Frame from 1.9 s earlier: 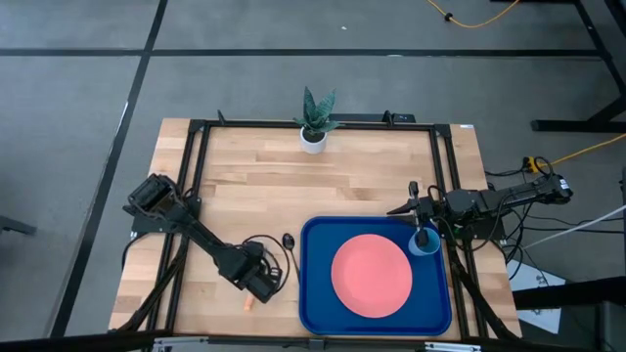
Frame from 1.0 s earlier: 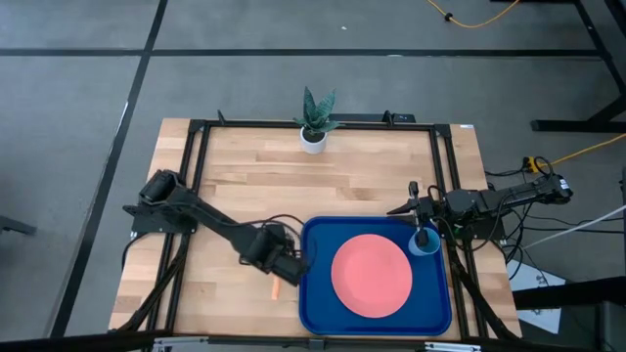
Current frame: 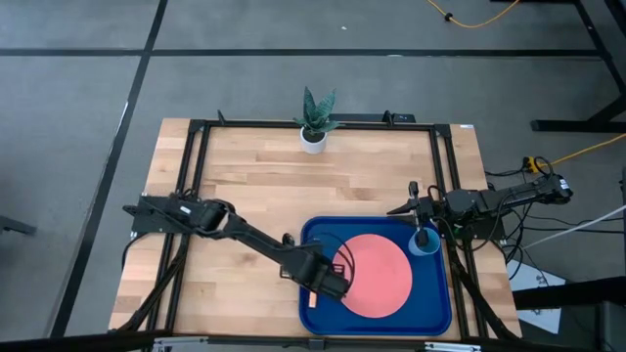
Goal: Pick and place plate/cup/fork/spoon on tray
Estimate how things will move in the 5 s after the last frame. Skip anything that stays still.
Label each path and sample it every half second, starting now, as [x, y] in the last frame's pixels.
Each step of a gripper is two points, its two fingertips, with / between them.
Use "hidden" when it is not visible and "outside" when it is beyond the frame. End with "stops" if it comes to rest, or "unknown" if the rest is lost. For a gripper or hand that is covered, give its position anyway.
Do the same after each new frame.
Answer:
robot's left gripper: [316, 271]/[318, 271] [315, 271]/[319, 272] [308, 267]/[313, 267] [296, 255]/[301, 255] [287, 258]/[292, 258] [288, 256]/[293, 255] [284, 252]/[289, 251] [285, 253]/[289, 252] [285, 256]/[288, 256] [284, 256]/[284, 256] [318, 263]/[318, 263]

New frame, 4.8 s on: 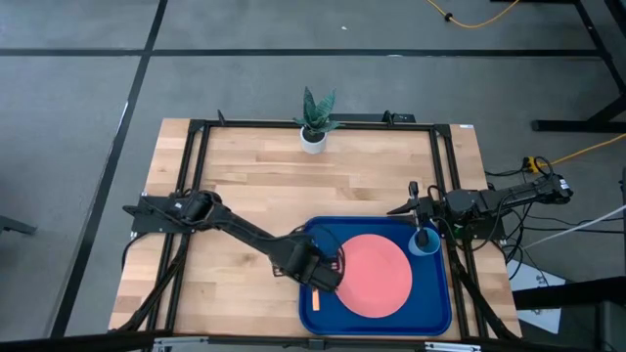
robot's left gripper: [310, 259]/[310, 259] [326, 266]/[326, 266] [329, 273]/[329, 273] [328, 275]/[331, 275] [328, 275]/[330, 275] [328, 278]/[330, 278] [329, 277]/[331, 277] stops

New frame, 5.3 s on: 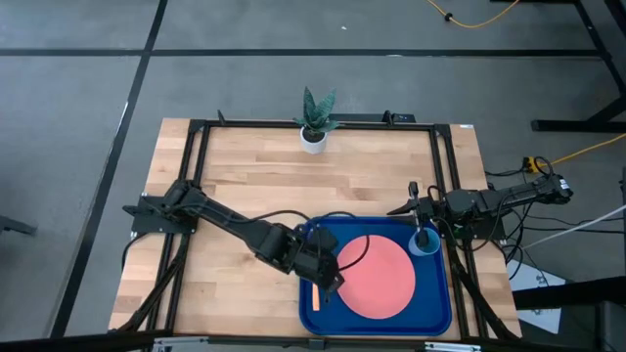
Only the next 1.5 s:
robot's left gripper: [331, 255]/[334, 260] [336, 246]/[339, 251] [337, 240]/[341, 245] [338, 237]/[342, 242]

